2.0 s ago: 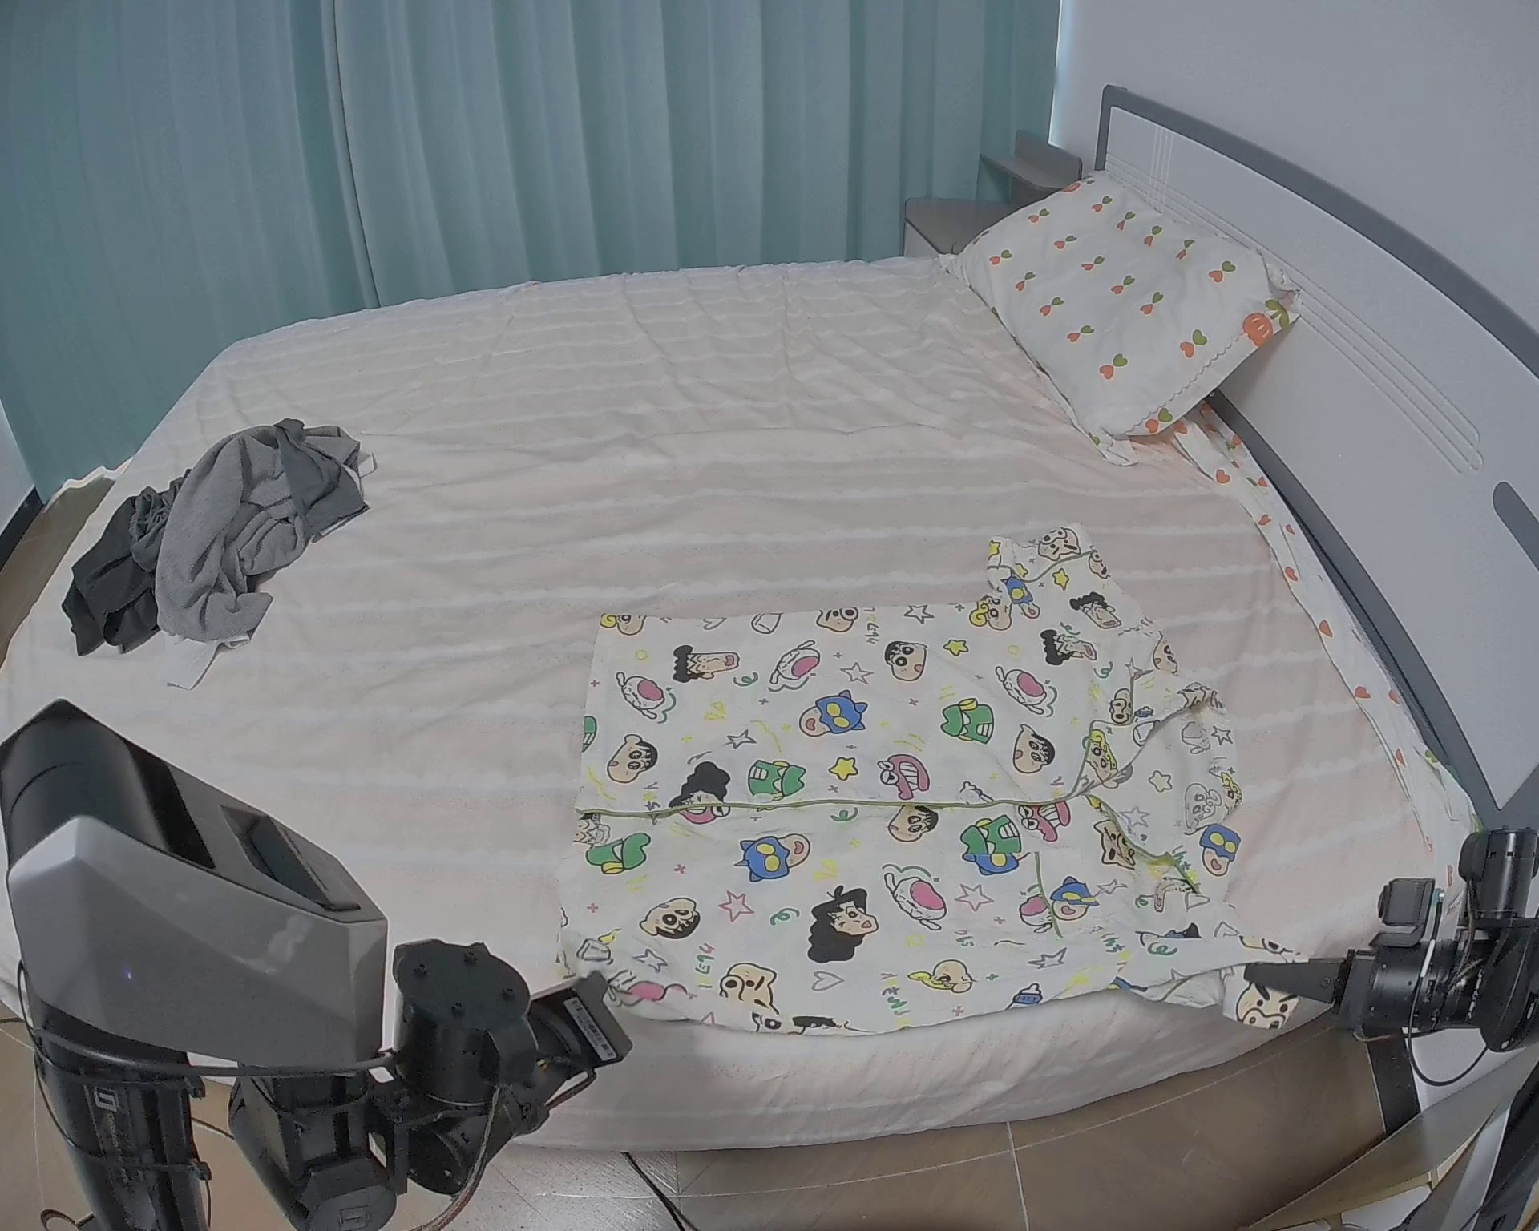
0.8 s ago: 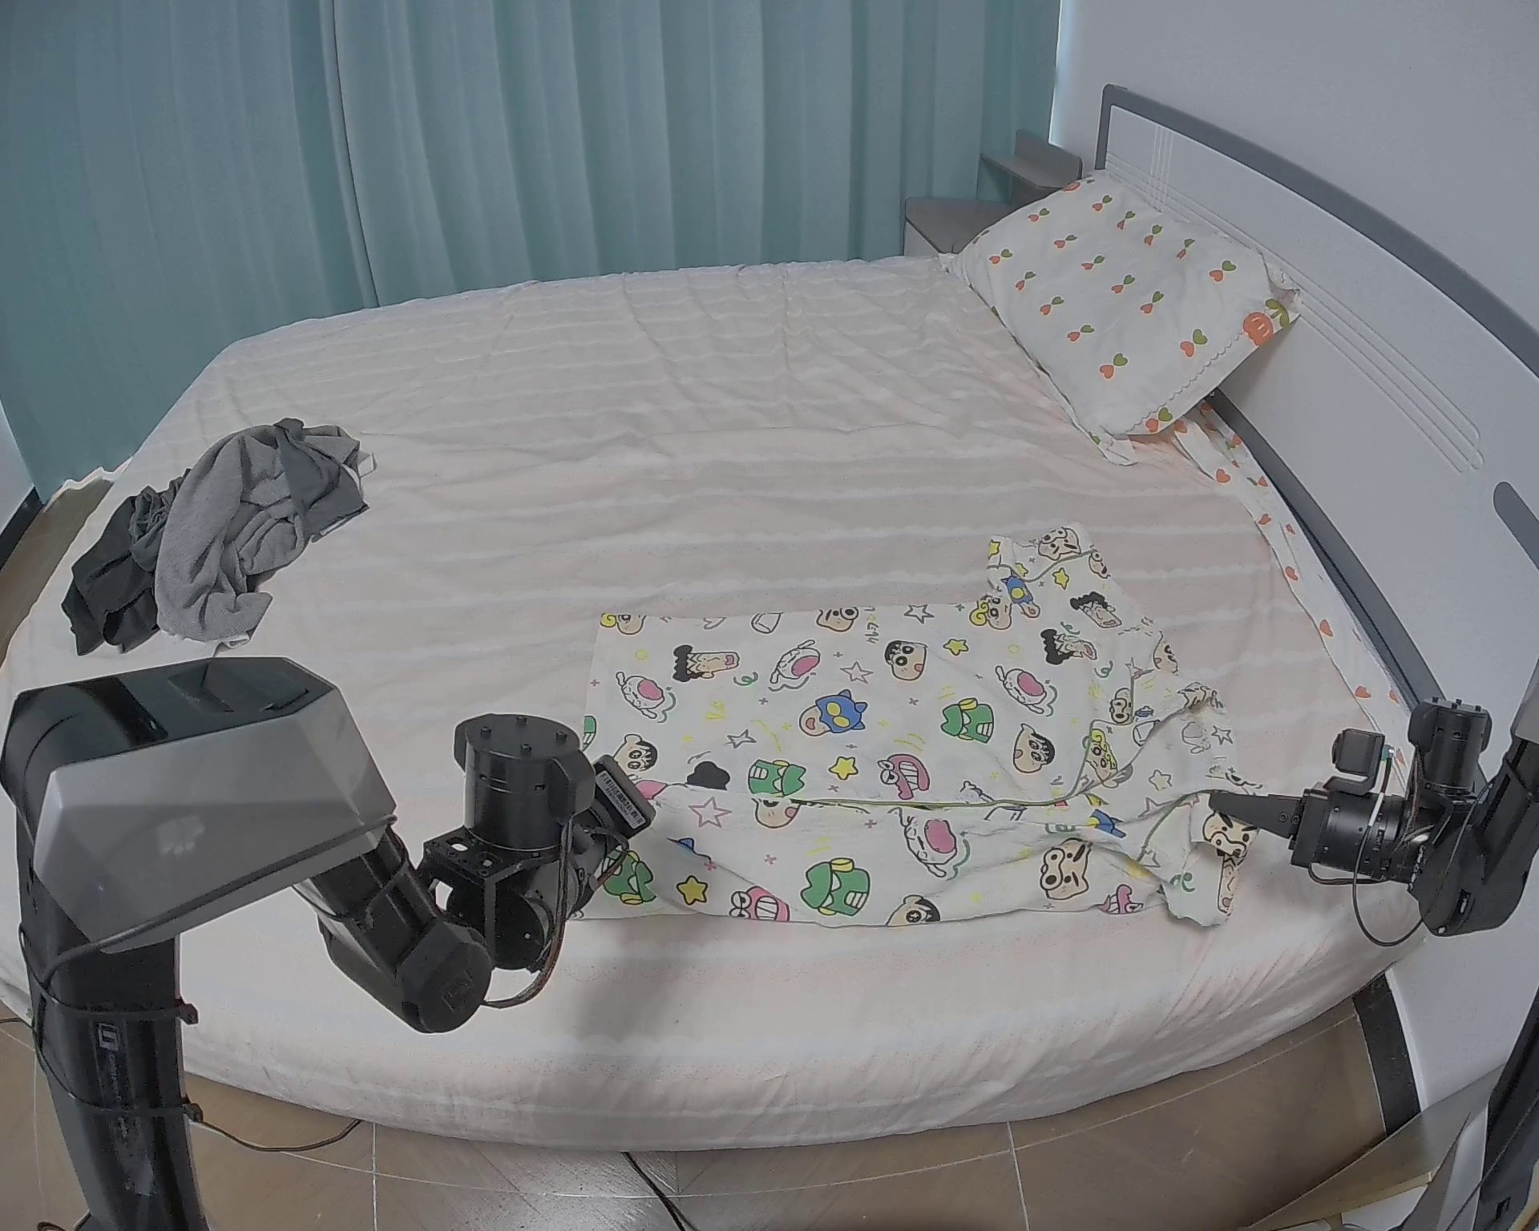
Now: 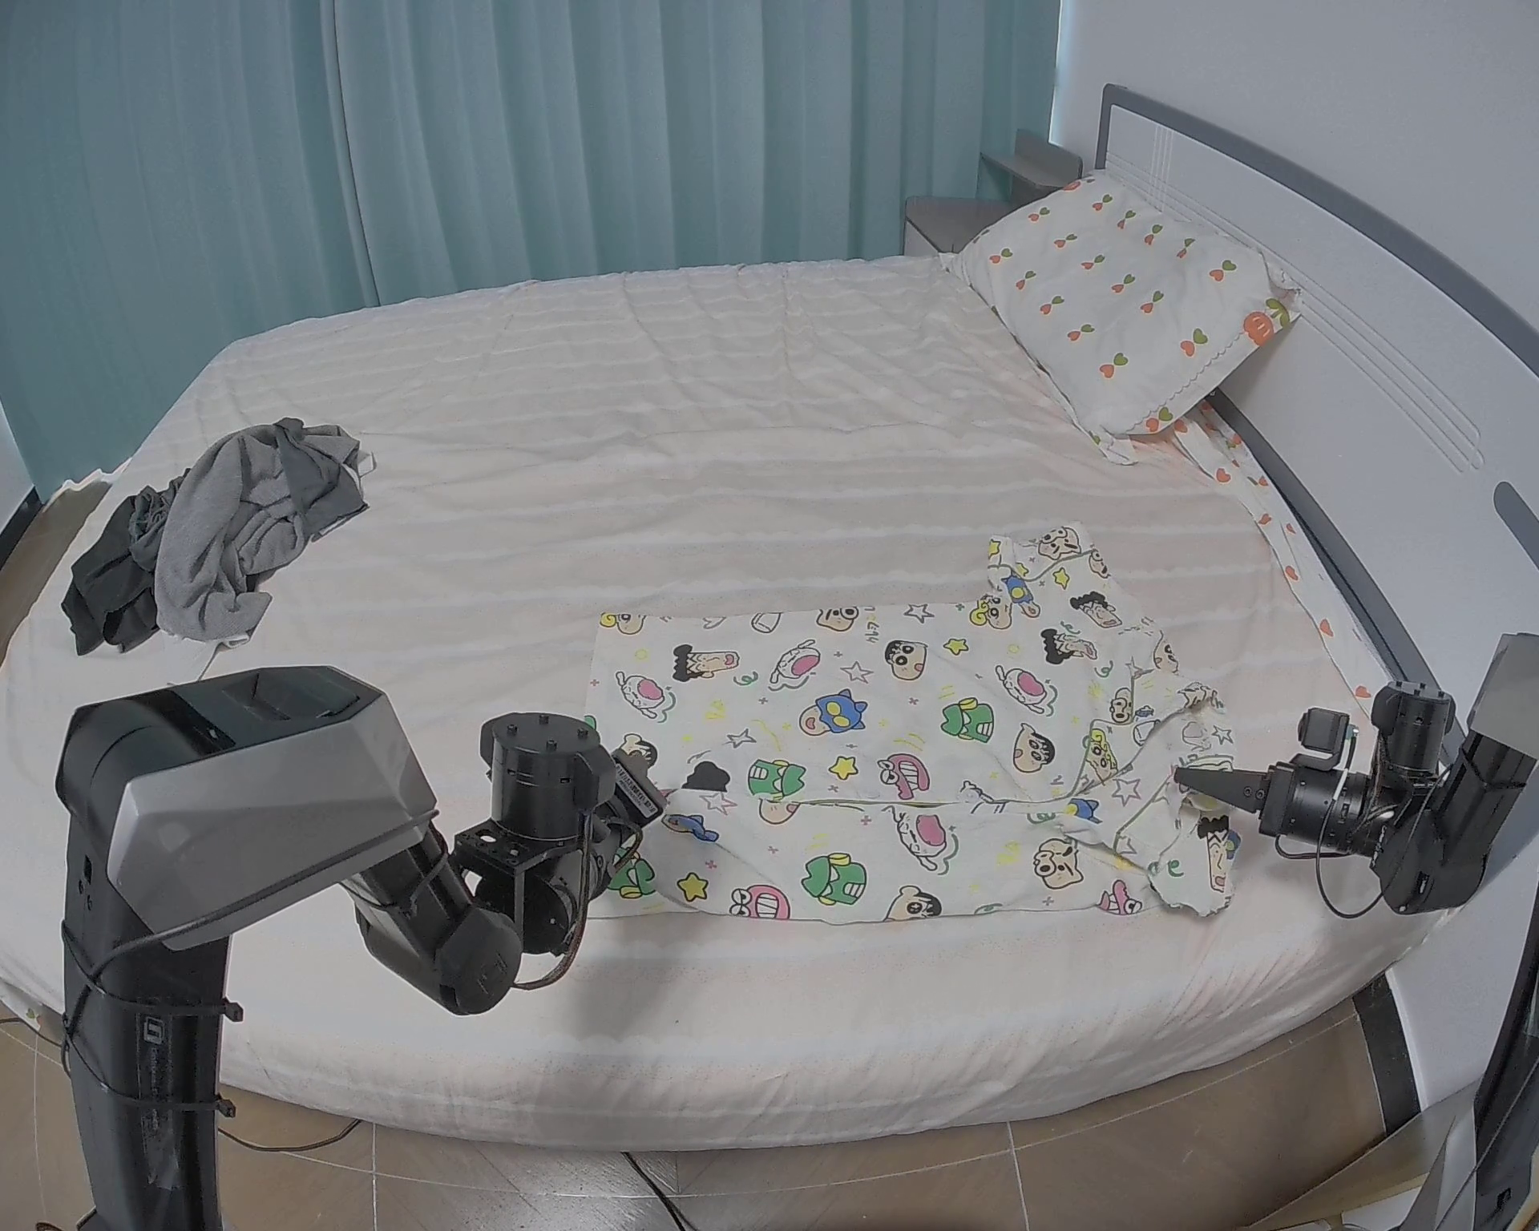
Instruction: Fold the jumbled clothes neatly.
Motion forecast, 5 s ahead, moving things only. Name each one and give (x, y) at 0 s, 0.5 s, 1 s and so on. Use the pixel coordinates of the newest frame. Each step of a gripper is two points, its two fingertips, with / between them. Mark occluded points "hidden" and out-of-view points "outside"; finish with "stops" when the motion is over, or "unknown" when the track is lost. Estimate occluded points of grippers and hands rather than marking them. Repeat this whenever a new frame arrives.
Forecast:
robot's left gripper: (587, 798)/(643, 757) (505, 778)/(584, 704) (513, 867)/(563, 769) (508, 935)/(534, 824) (521, 969)/(551, 863) (522, 973)/(553, 868) (522, 974)/(554, 869) (523, 976)/(556, 872) (523, 970)/(557, 868) (535, 976)/(569, 877) (535, 983)/(571, 885)
robot's right gripper: (1177, 774)/(1192, 773) (1219, 786)/(1242, 789) (1276, 759)/(1280, 811) (1169, 768)/(1195, 834) (1148, 782)/(1180, 841) (1130, 775)/(1165, 828) (1145, 816)/(1147, 819) (1149, 751)/(1151, 754) (1151, 753)/(1153, 755) (1130, 867)/(1134, 870) (1099, 906)/(1166, 946)

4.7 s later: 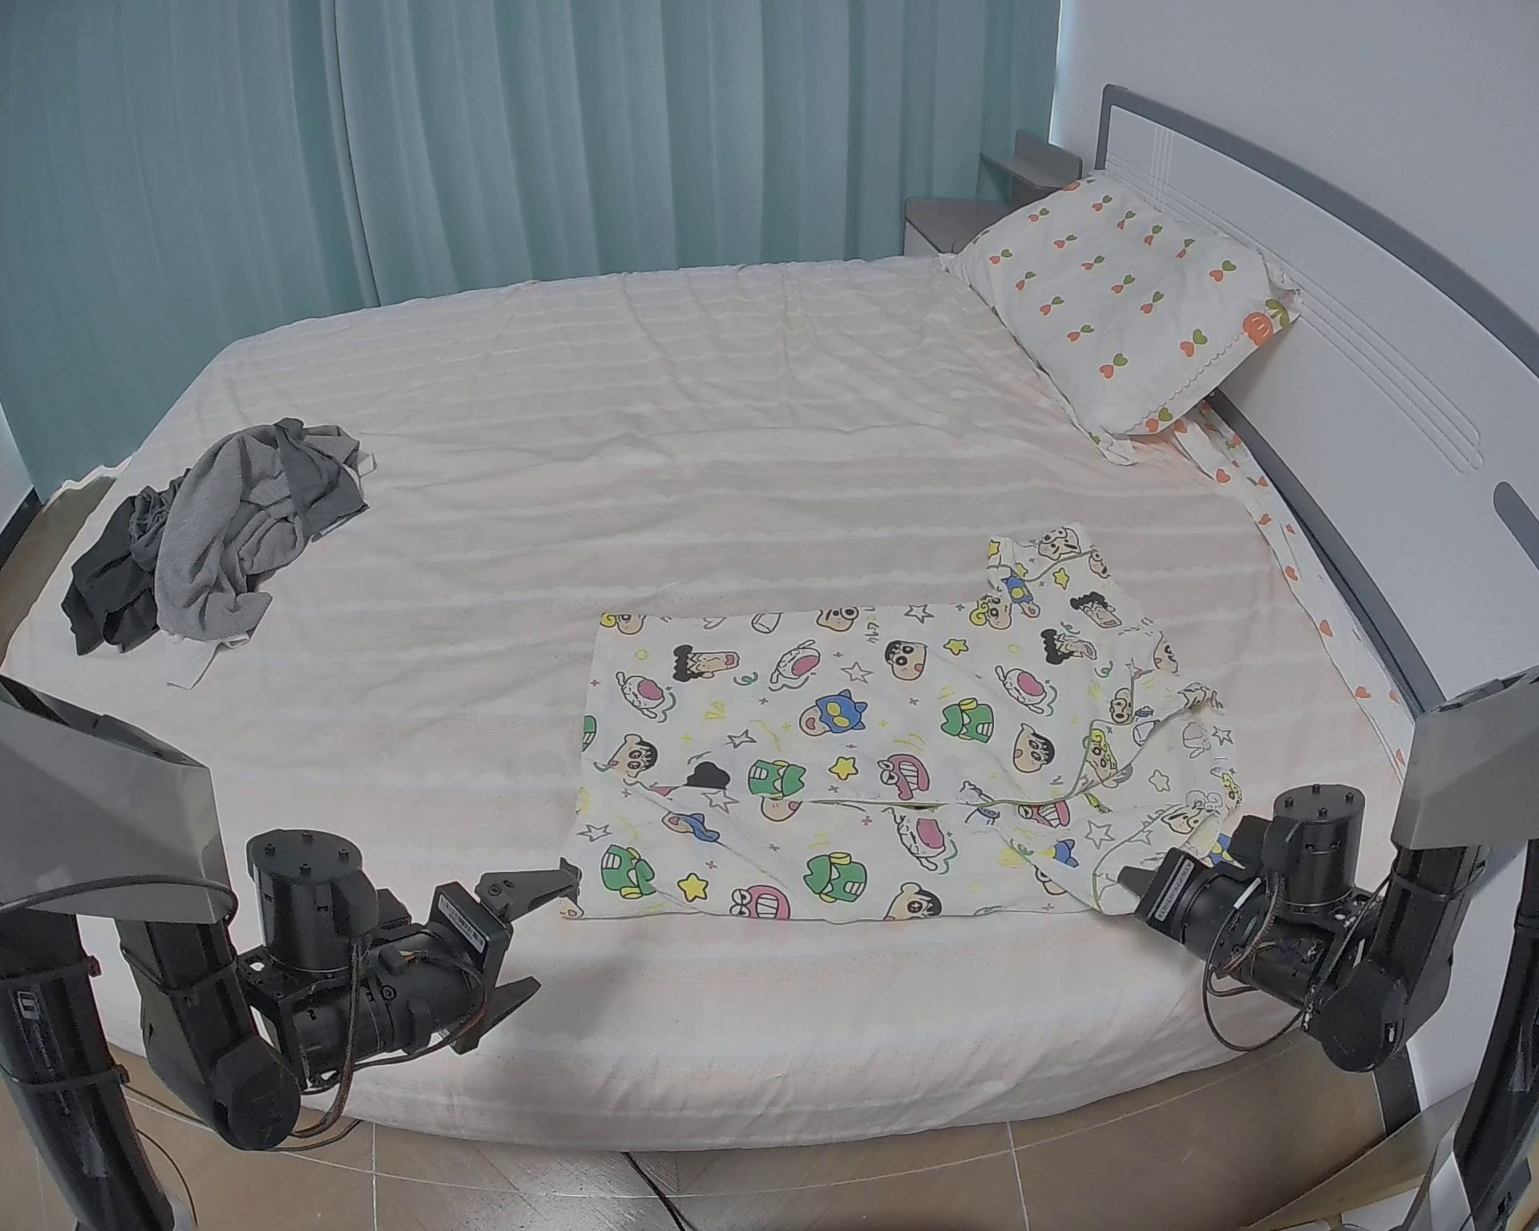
robot's right gripper: (1122, 875)/(1129, 879) (1119, 886)/(1184, 936) (1202, 787)/(1255, 837) (1175, 783)/(1232, 820) (1168, 782)/(1227, 816) (1189, 787)/(1210, 800) (1202, 813)/(1205, 815) (1217, 852)/(1220, 854) (1202, 894)/(1215, 900) (1150, 859)/(1215, 876) (1007, 848)/(1082, 863)

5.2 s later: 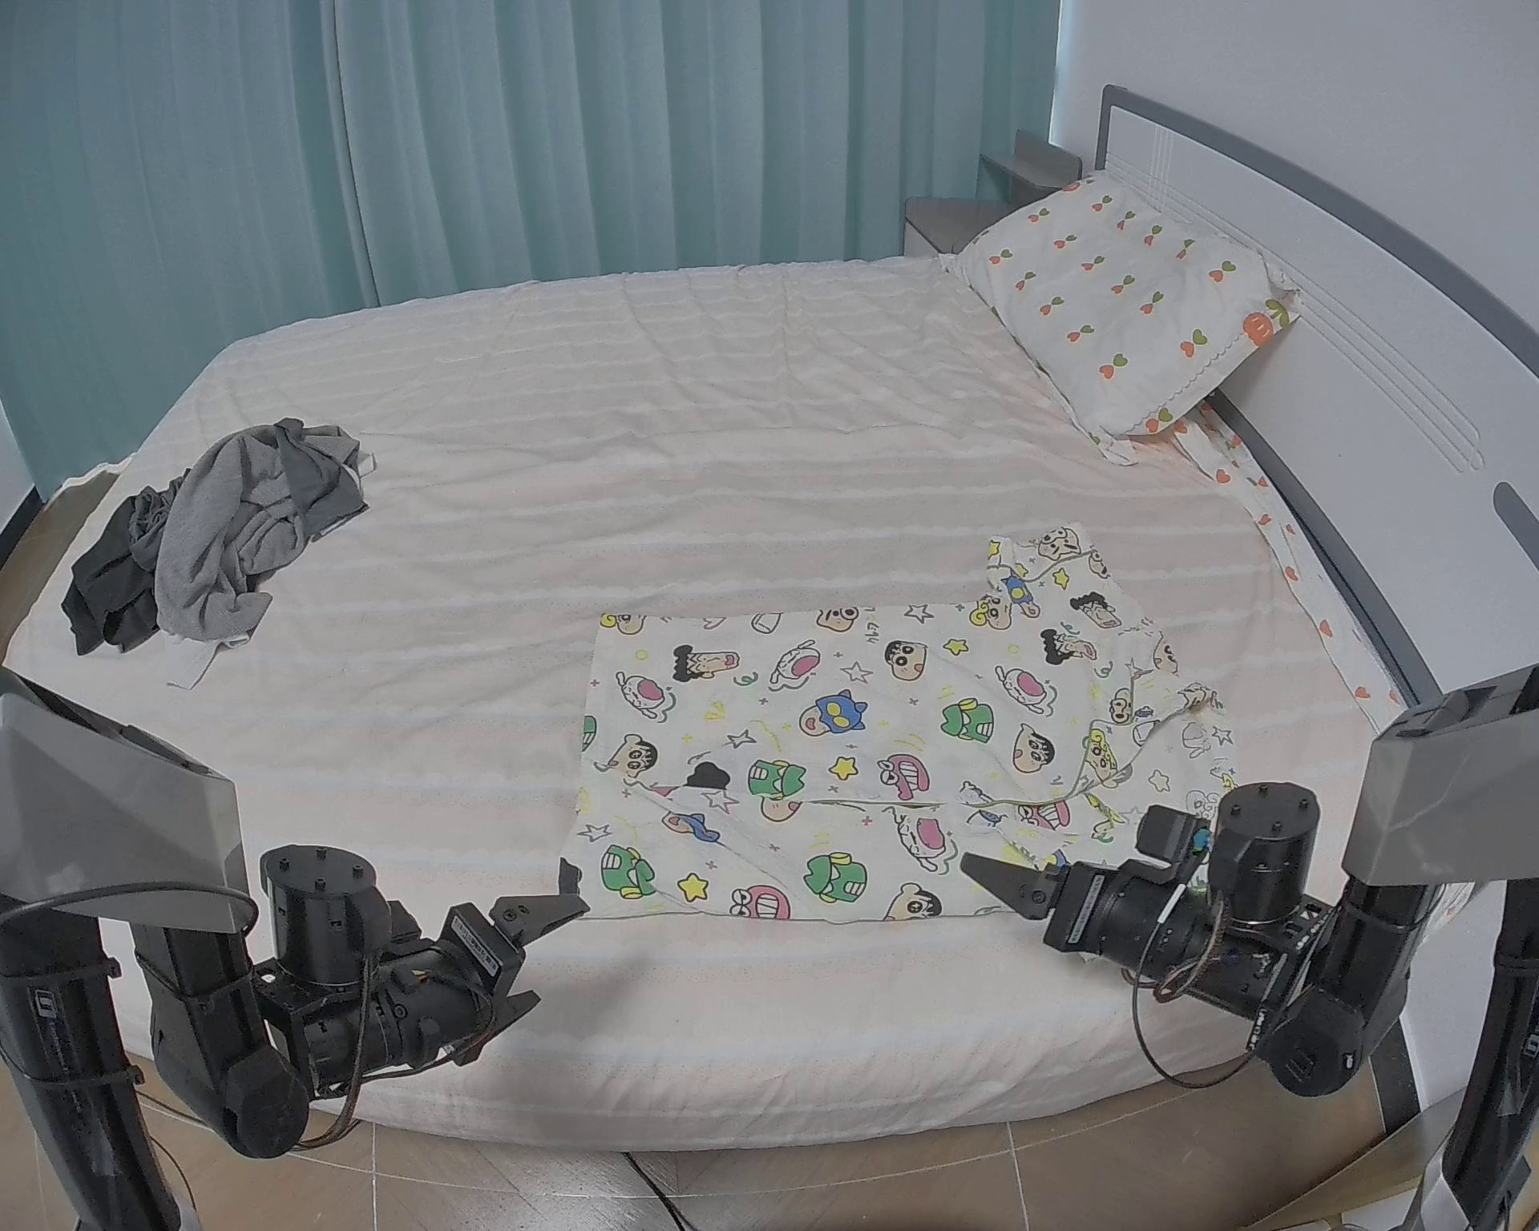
white cartoon-print pajama shirt: (914, 760) (914, 760) (914, 760) (914, 760) (914, 760) (914, 760) (914, 760) (914, 762) (914, 766) (914, 769) (915, 796)
robot's left gripper: (534, 994)/(580, 906) (534, 994)/(579, 905) (533, 994)/(579, 906) (534, 994)/(579, 906) (534, 994)/(579, 906) (534, 995)/(580, 907) (534, 994)/(580, 907) (534, 994)/(580, 906) (533, 983)/(576, 895) (516, 935)/(551, 841) (512, 949)/(565, 875)
robot's right gripper: (963, 862)/(1043, 875) (931, 851)/(1016, 867) (932, 829)/(1017, 850) (936, 787)/(1020, 813) (945, 787)/(1030, 814) (959, 812)/(1044, 836) (946, 794)/(1031, 820) (969, 748)/(1049, 780) (1000, 747)/(1073, 793) (1153, 829)/(1195, 874) (1170, 826)/(1210, 873)

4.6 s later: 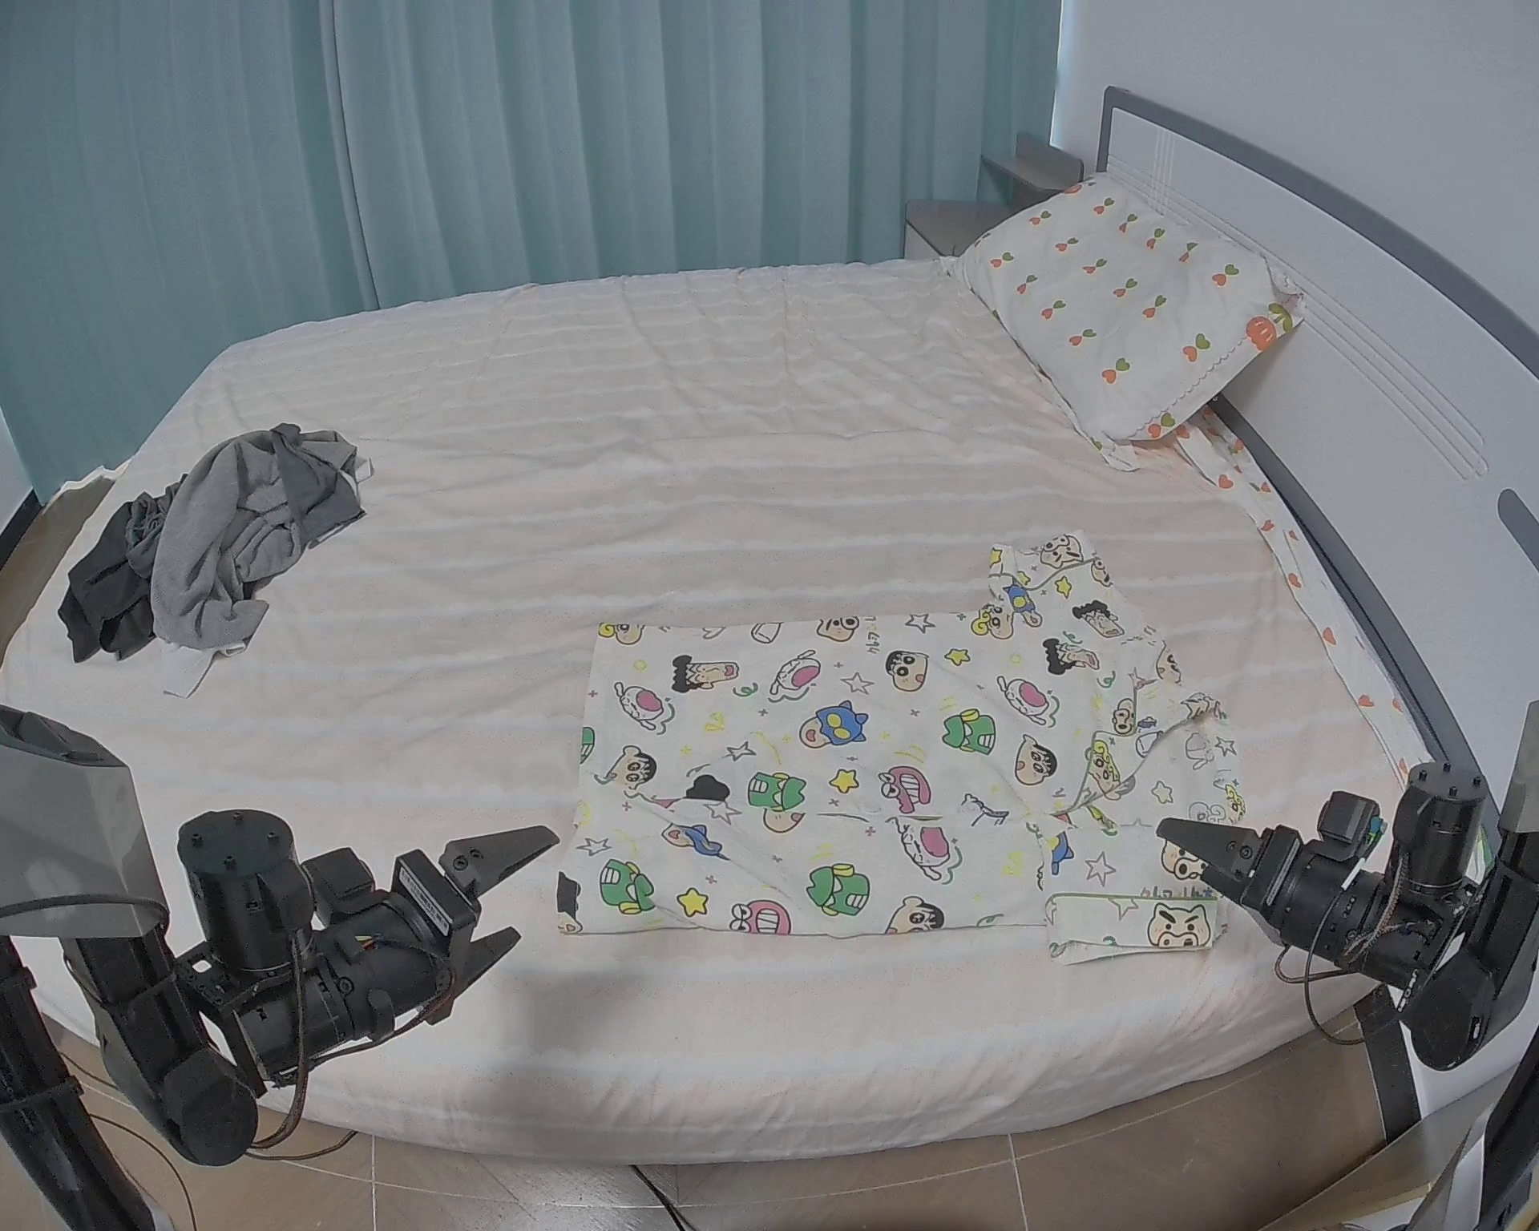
white cartoon-print pajama shirt: (914, 769) (915, 802) (916, 836) (916, 849) (916, 849) (916, 849) (915, 849) (914, 849) (912, 852) (911, 854) (913, 869)
robot's left gripper: (513, 931)/(548, 837) (511, 954)/(572, 891) (508, 973)/(595, 943) (554, 941)/(643, 915) (564, 953)/(651, 928) (559, 959)/(646, 934) (582, 955)/(619, 945) (582, 974)/(586, 973) (569, 1004)/(573, 1003) (527, 1018)/(620, 997) (535, 978)/(621, 924)

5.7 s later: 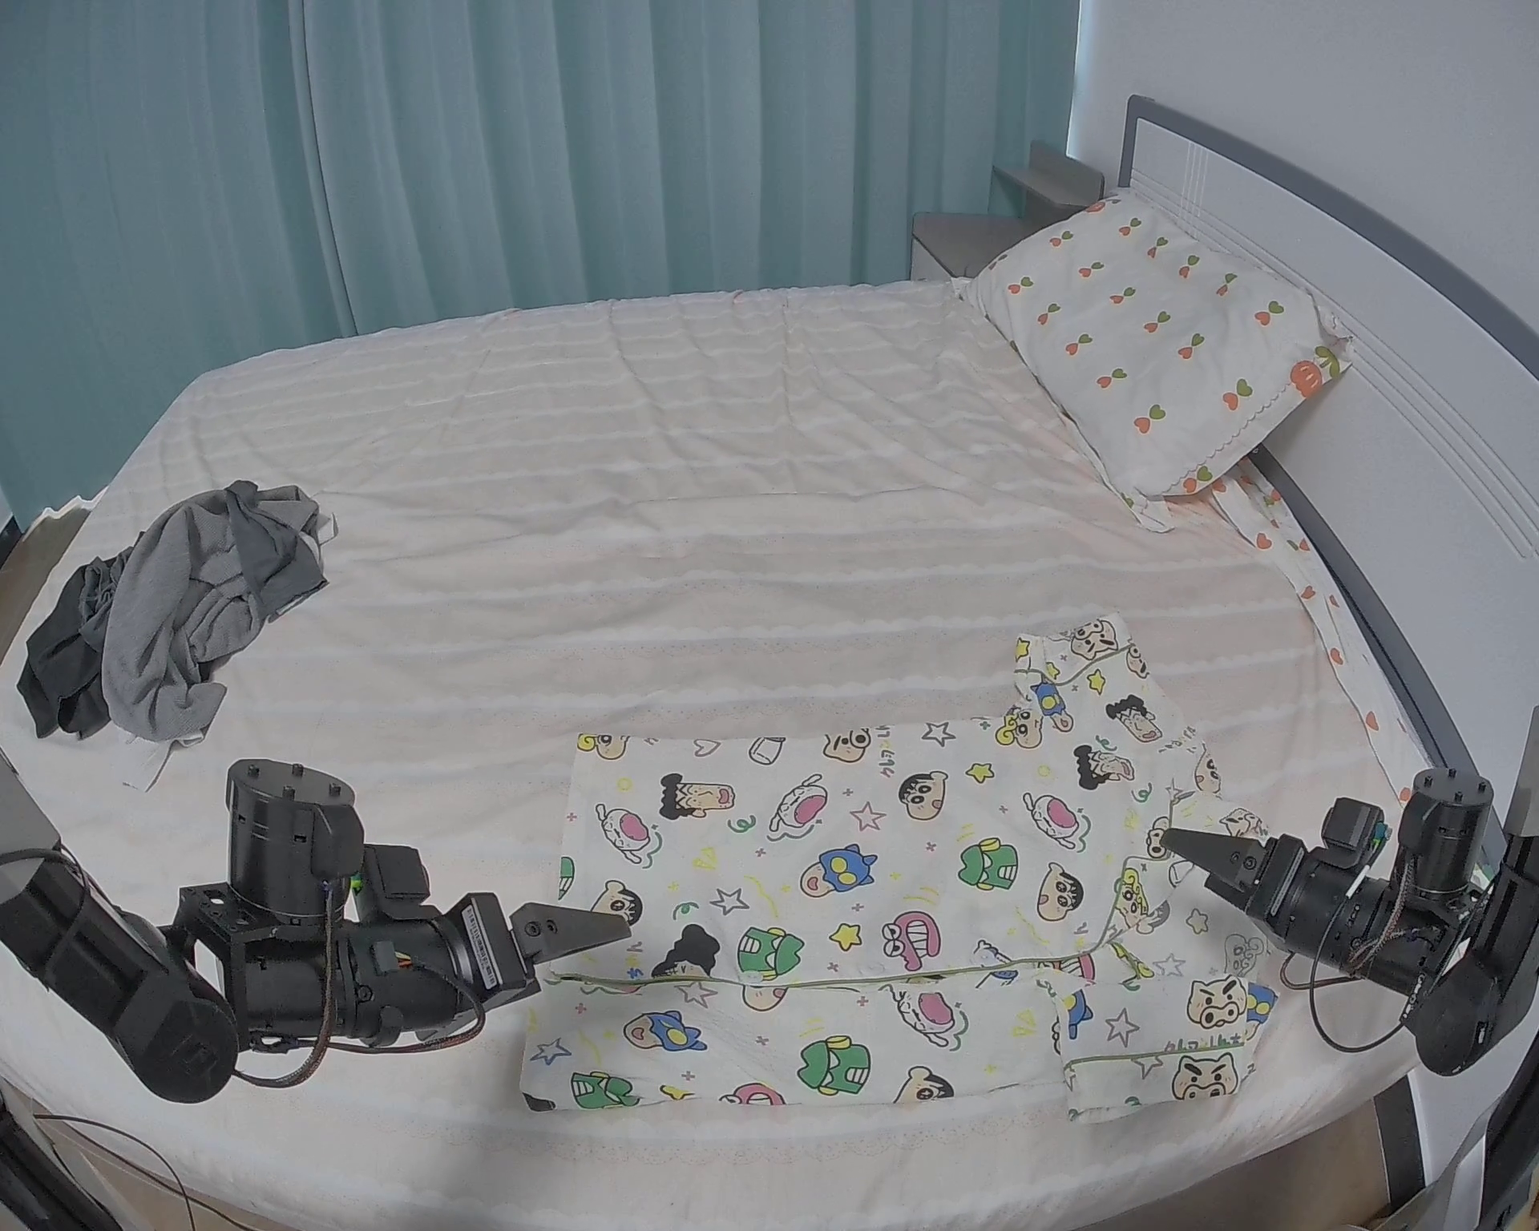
white cartoon-print pajama shirt: (916, 909) (851, 906) (843, 912) (834, 917) stops
robot's left gripper: (537, 984)/(623, 930) (538, 982)/(625, 928) (463, 820)/(555, 792) (456, 823)/(545, 805) (466, 792)/(554, 770) (504, 802)/(592, 778) (485, 797)/(572, 771) (504, 805)/(569, 782) (518, 779)/(521, 778) (515, 776)/(519, 775) (531, 781)/(535, 779)
robot's right gripper: (1167, 838)/(1209, 881) (1166, 843)/(1208, 885) (1152, 861)/(1196, 900) (1084, 945)/(1157, 963) (1054, 973)/(1134, 984) (1051, 975)/(1132, 986) (1051, 975)/(1132, 986) (1050, 977)/(1130, 987) (1079, 844)/(1154, 867) (1066, 700)/(1147, 717) (1068, 721)/(1145, 723)

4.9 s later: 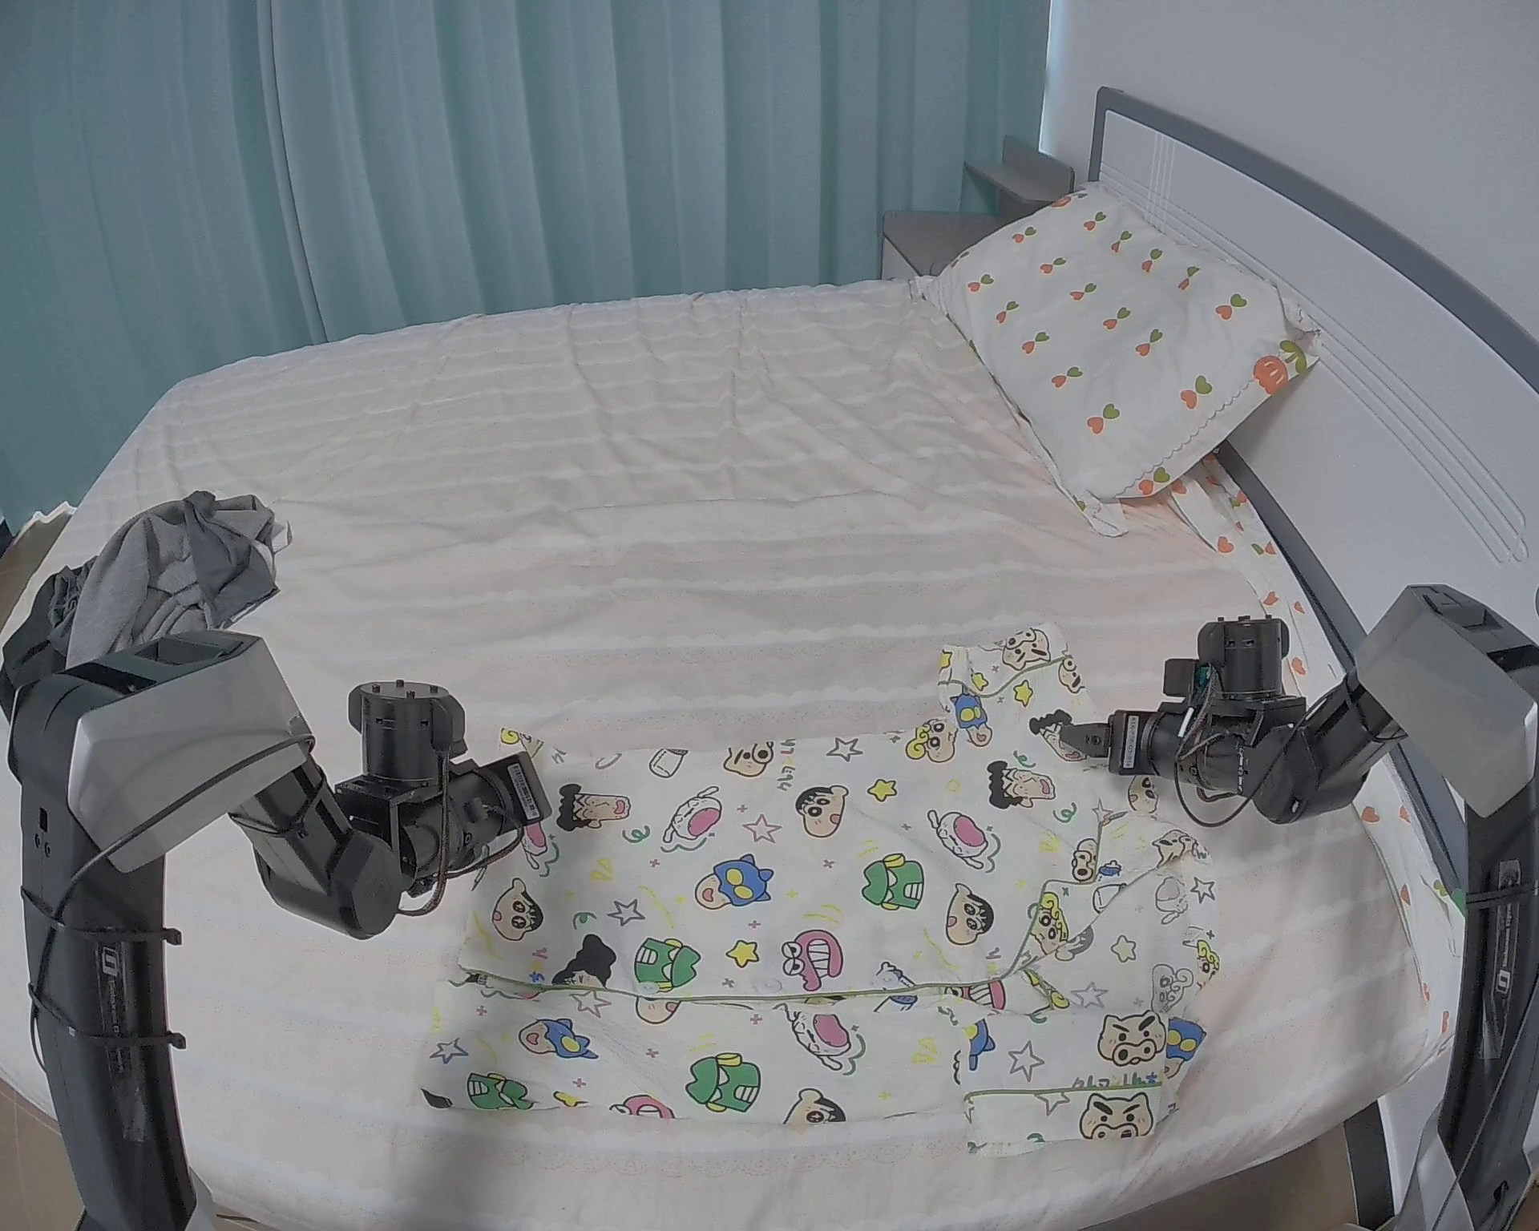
white cartoon-print pajama shirt: (825, 918) (825, 918) (825, 918) (826, 918) (828, 917) (831, 907) (832, 893) (832, 872) (831, 888) (829, 914) (827, 939)
robot's left gripper: (528, 781)/(532, 780) (537, 779)/(541, 778) (537, 777)/(541, 776) (534, 776)/(538, 774) (522, 757)/(527, 756) (510, 728)/(514, 727) (504, 709)/(508, 707) (500, 695)/(505, 693) (498, 724)/(502, 723) (494, 758)/(498, 757) (485, 848)/(490, 847)
robot's right gripper: (1066, 730)/(1144, 732) (1046, 710)/(1120, 713) (1031, 729)/(1092, 733) (1055, 727)/(1057, 728) (1084, 705)/(1086, 706) (1102, 684)/(1103, 684) (1100, 661)/(1101, 661) (1102, 636)/(1104, 637) (1110, 670)/(1111, 671) (1128, 713)/(1129, 714) (1143, 828)/(1144, 828)

